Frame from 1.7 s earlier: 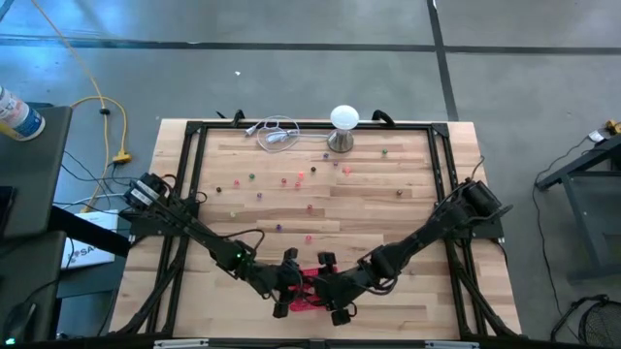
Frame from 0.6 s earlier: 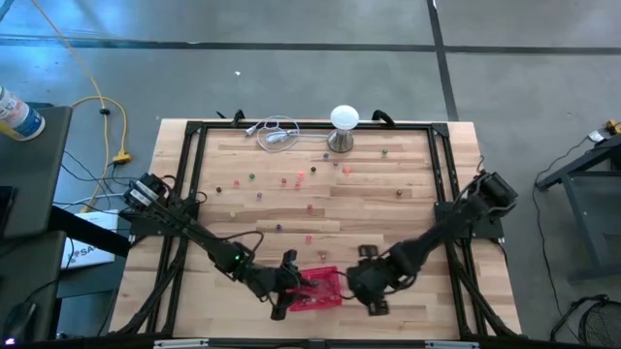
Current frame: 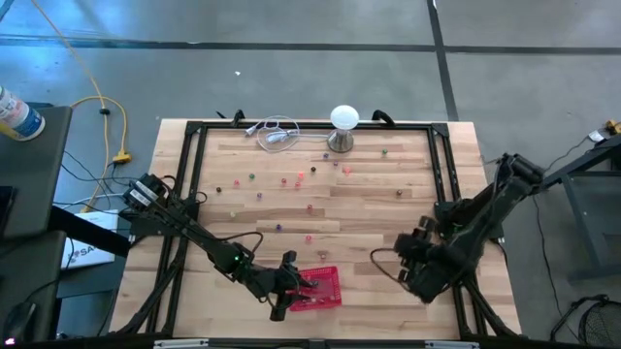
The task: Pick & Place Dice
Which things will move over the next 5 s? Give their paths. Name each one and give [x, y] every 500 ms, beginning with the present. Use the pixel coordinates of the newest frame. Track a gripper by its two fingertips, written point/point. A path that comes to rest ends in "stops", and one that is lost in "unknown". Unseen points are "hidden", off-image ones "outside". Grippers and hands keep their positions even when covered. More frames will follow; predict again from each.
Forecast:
robot's left gripper: [312, 289]/[311, 299] [310, 292]/[308, 302] [308, 293]/[306, 303] [311, 282]/[309, 292] [301, 294]/[299, 305] [289, 284]/[290, 295] [285, 280]/[286, 289] stops
robot's right gripper: [401, 248]/[406, 237] [409, 248]/[415, 239] [409, 245]/[415, 236] [408, 243]/[414, 234] [409, 245]/[414, 235] [409, 245]/[413, 235] [408, 246]/[410, 237] [407, 243]/[408, 242] [372, 253]/[373, 251] [333, 294]/[333, 292] [322, 296]/[321, 285]

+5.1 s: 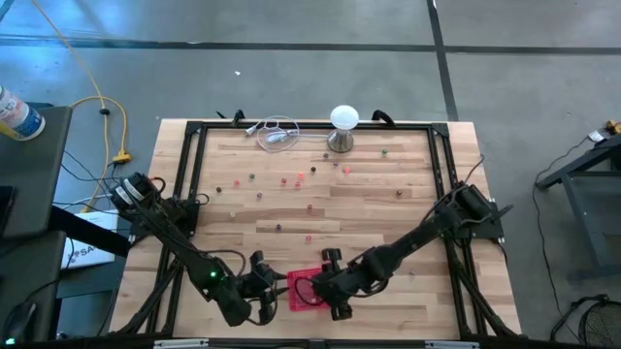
robot's left gripper: [291, 277]/[293, 287] [296, 282]/[297, 292] [289, 267]/[291, 276] [267, 225]/[270, 233] [272, 224]/[273, 232] [277, 225]/[279, 233] [278, 221]/[279, 229] [278, 220]/[281, 227] [278, 224]/[281, 231] [278, 223]/[281, 229] [278, 230]/[279, 233]
robot's right gripper: [321, 295]/[319, 282] [321, 288]/[319, 272] [368, 259]/[370, 247] [363, 273]/[364, 264] [381, 276]/[382, 271] stops

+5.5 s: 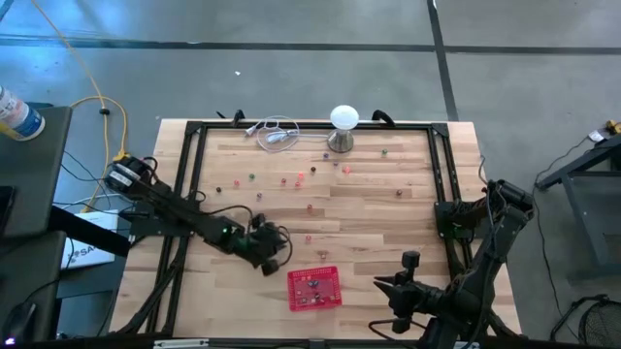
robot's left gripper: [285, 244]/[286, 247] [299, 280]/[299, 284] [314, 290]/[314, 296] [315, 286]/[314, 300] [315, 286]/[315, 301] [315, 285]/[315, 300] [314, 281]/[313, 297] [312, 252]/[313, 266] [306, 236]/[309, 247] [308, 233]/[305, 246] [309, 231]/[305, 243]
robot's right gripper: [374, 281]/[375, 278] [371, 284]/[371, 281] [367, 294]/[367, 291] [364, 307]/[365, 304] [345, 292]/[346, 290] [318, 289]/[318, 287] [337, 272]/[337, 271] [357, 283]/[360, 273] [374, 298]/[376, 287] [372, 293]/[374, 282] [370, 281]/[372, 271]

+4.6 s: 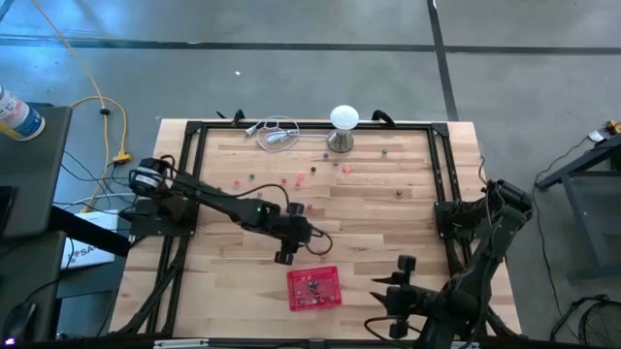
robot's left gripper: [307, 231]/[304, 243] [310, 232]/[306, 243] [312, 233]/[308, 243] [308, 235]/[307, 238] [308, 240]/[308, 243] [307, 289]/[306, 292] [310, 284]/[309, 295] [313, 286]/[312, 297] stops
robot's right gripper: [370, 290]/[372, 279] [370, 281]/[371, 270] [367, 278]/[369, 268] [367, 278]/[369, 267] [363, 286]/[365, 275] [361, 315]/[362, 303] [348, 313]/[348, 301] [324, 292]/[326, 281] [307, 297]/[307, 286] [303, 288]/[304, 278] [309, 288]/[311, 278]

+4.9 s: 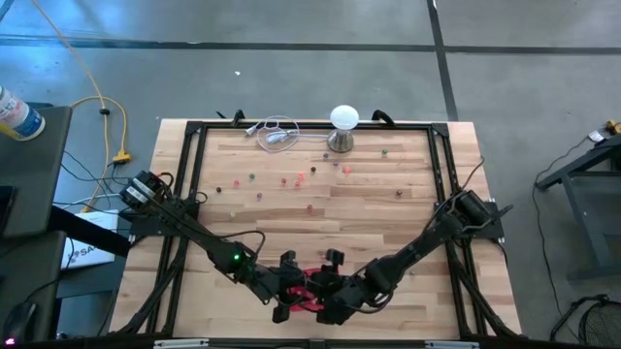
robot's left gripper: [312, 289]/[311, 300] [309, 287]/[308, 299] [301, 261]/[301, 272] [293, 208]/[294, 218] [288, 188]/[291, 196] [283, 192]/[286, 199] [283, 192]/[287, 198] [283, 194]/[287, 200] [282, 199]/[286, 206] [281, 202]/[286, 209] [278, 207]/[282, 215]
robot's right gripper: [308, 288]/[310, 278] [321, 296]/[322, 286] [373, 281]/[374, 271] [384, 222]/[386, 211] [381, 172]/[386, 164] [380, 164]/[390, 159] [382, 152]/[394, 147] [380, 152]/[391, 147] [380, 155]/[390, 150] stops

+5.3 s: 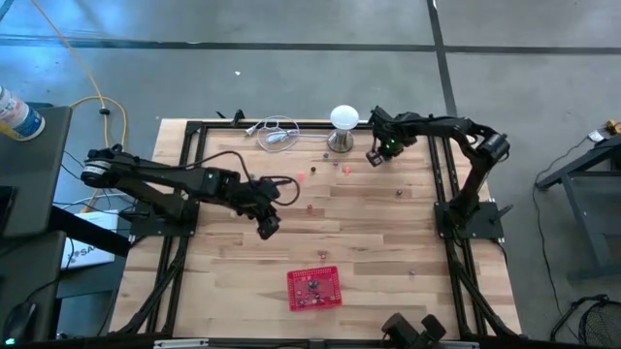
robot's left gripper: [276, 211]/[281, 219] [269, 223]/[272, 232] [267, 230]/[269, 240] [262, 242]/[264, 252] [263, 243]/[266, 253] [273, 266]/[276, 276] [279, 275]/[283, 284] [281, 281]/[284, 291] [289, 265]/[292, 275] [248, 225]/[257, 230] [235, 218]/[243, 223]
robot's right gripper: [388, 157]/[389, 156] [369, 172]/[370, 171] [333, 243]/[334, 242] [325, 260]/[325, 258] [339, 241]/[339, 239] [329, 265]/[329, 263] [325, 290]/[326, 282] [321, 302]/[322, 287] [333, 309]/[334, 294] [337, 289]/[342, 275] [335, 273]/[341, 260]

